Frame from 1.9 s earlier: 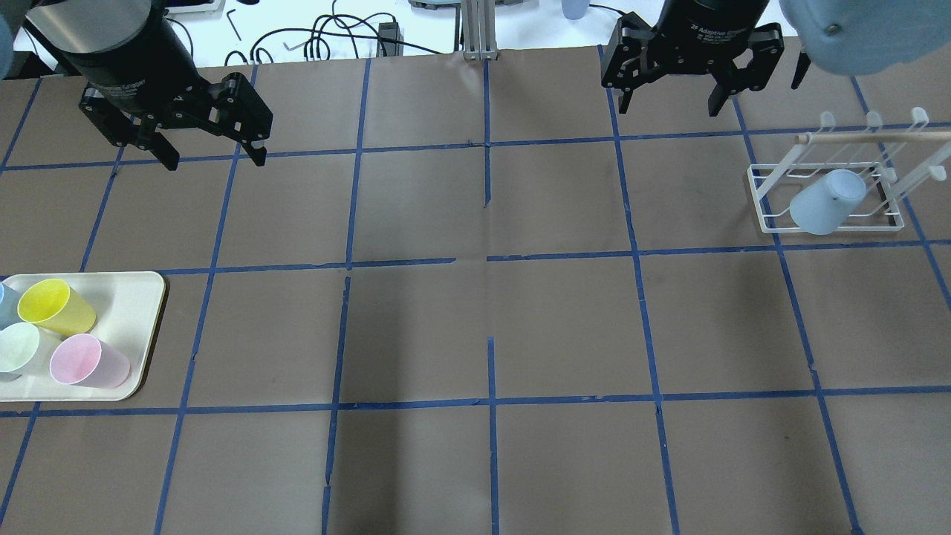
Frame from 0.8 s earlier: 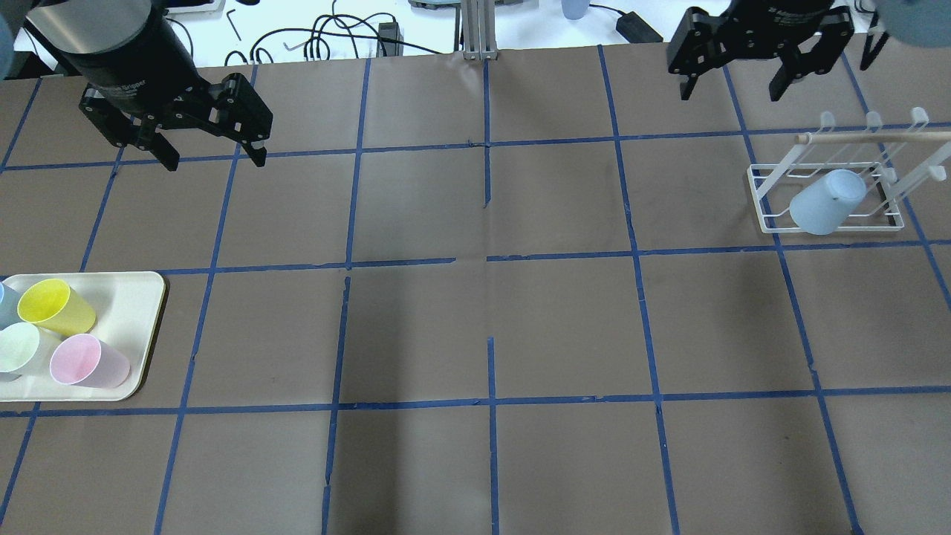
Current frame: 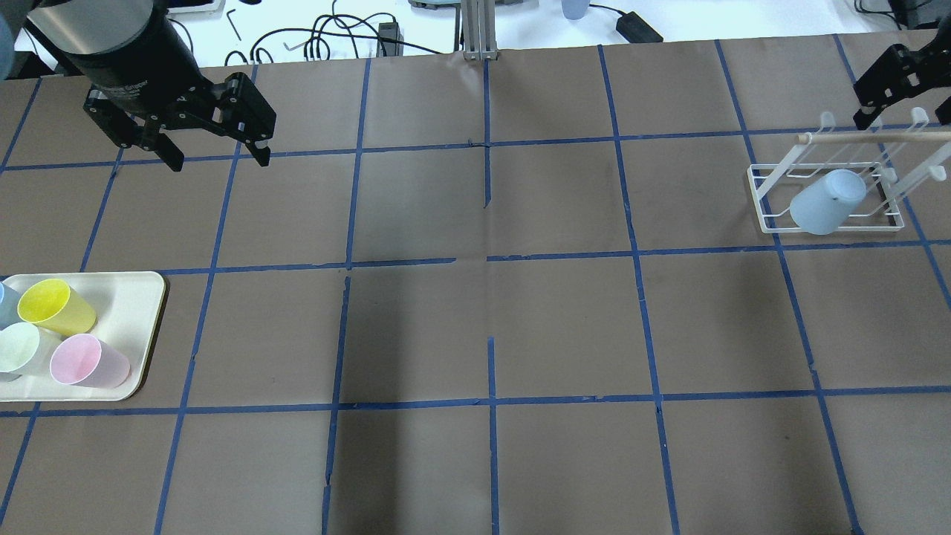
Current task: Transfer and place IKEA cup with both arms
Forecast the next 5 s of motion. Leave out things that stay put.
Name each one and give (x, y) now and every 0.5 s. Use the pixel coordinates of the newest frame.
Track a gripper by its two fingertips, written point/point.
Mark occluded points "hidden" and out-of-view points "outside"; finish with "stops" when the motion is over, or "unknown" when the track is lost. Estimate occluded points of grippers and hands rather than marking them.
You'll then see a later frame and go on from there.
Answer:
light blue cup: (826, 201) (826, 201) (826, 201) (826, 201) (826, 201) (826, 201) (826, 201) (826, 201) (825, 204) (830, 198) (852, 180)
robot's right gripper: (861, 121)/(937, 117) (836, 161)/(902, 154) (804, 178)/(861, 171) (807, 178)/(865, 171) (815, 185)/(872, 179) (808, 194)/(863, 189) (807, 195)/(857, 191) (807, 193)/(855, 188) (808, 194)/(850, 190) (813, 189)/(853, 185) (834, 167)/(876, 163)

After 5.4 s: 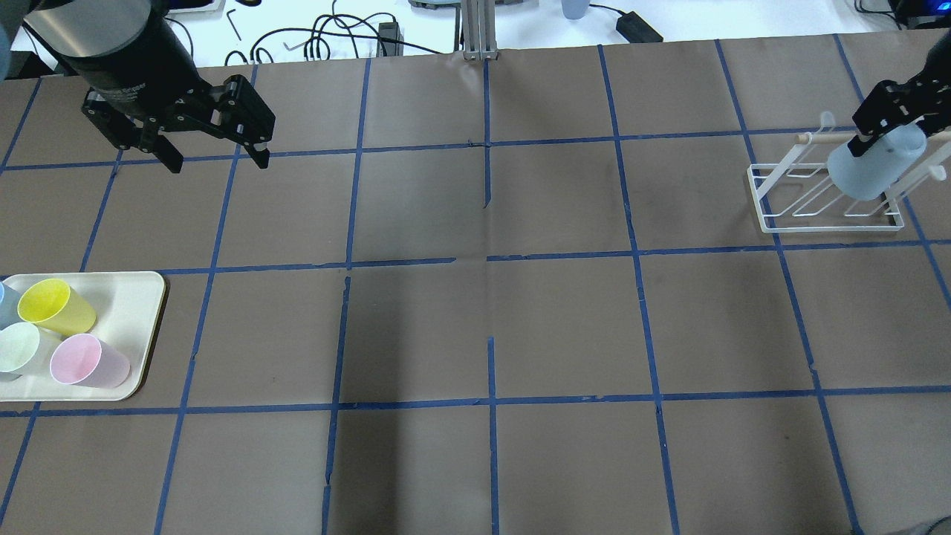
light blue cup: (875, 160) (841, 159) (730, 135) (615, 110) (504, 89) (479, 96) (467, 103) (456, 108) stops
robot's left gripper: (186, 168)/(265, 163) (191, 169)/(269, 162) (201, 171)/(268, 151) (257, 179)/(297, 138) (343, 167)/(351, 103) (399, 167)/(394, 97) (457, 178)/(444, 105) (474, 186)/(461, 118) (474, 167)/(463, 117) (471, 152)/(458, 102) (472, 137)/(466, 113)
robot's right gripper: (854, 151)/(899, 148) (810, 149)/(849, 158) (724, 116)/(747, 152) (611, 66)/(625, 121) (504, 48)/(516, 112) (482, 54)/(495, 118) (461, 65)/(476, 128) stops

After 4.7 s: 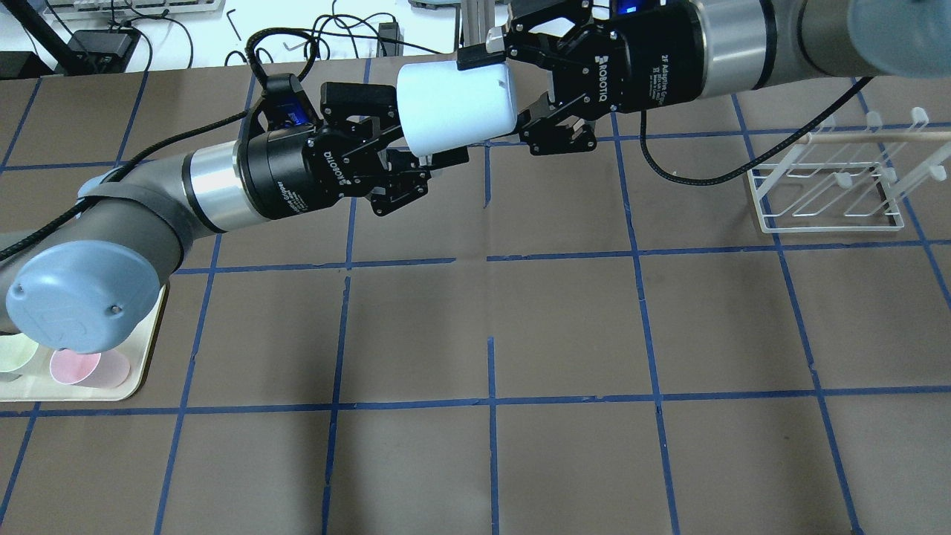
light blue cup: (456, 107) (455, 103) (457, 98) (442, 106) (383, 154) (276, 245) (191, 260) (143, 266) (132, 275) (120, 284) (114, 291)
robot's left gripper: (472, 148)/(461, 106) (471, 129)/(468, 119) (470, 125)/(469, 121) (455, 134)/(455, 131) (377, 196)/(377, 194) (263, 262)/(265, 261) (167, 269)/(170, 269) (119, 259)/(121, 260) (102, 265)/(104, 266) (108, 280)/(109, 281) (113, 286)/(115, 287)
robot's right gripper: (456, 65)/(472, 128) (456, 65)/(472, 127) (464, 42)/(485, 132) outside/(501, 93) (544, 33)/(580, 111) (619, 115)/(680, 154) (695, 137)/(774, 152) (673, 141)/(752, 148) (661, 137)/(739, 145) (657, 131)/(735, 140) (654, 132)/(732, 141)

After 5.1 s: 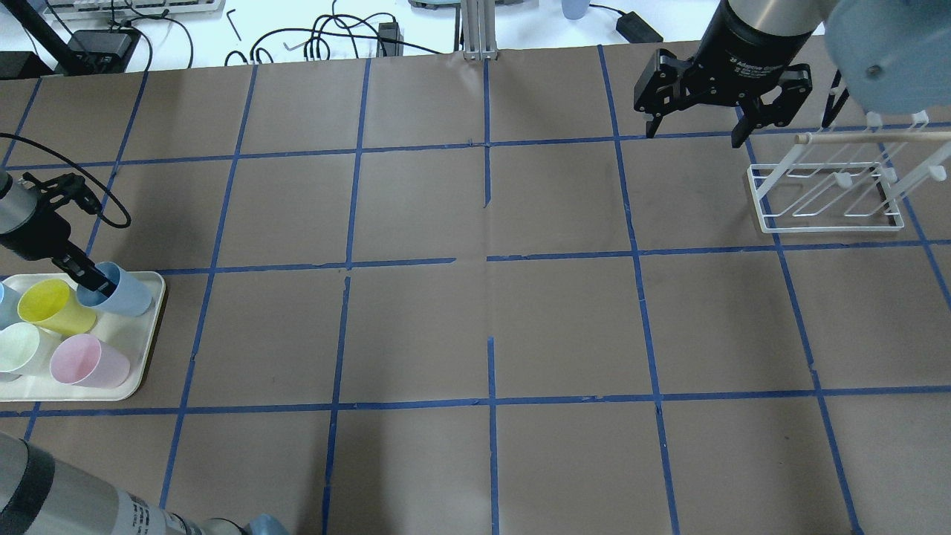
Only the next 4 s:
robot's left gripper: (114, 287)/(117, 291) (110, 284)/(126, 302) (93, 274)/(111, 293) (86, 231)/(112, 245) (158, 185)/(206, 193) (214, 156)/(282, 157) (202, 166)/(277, 166) (193, 164)/(269, 162) (189, 166)/(265, 160)

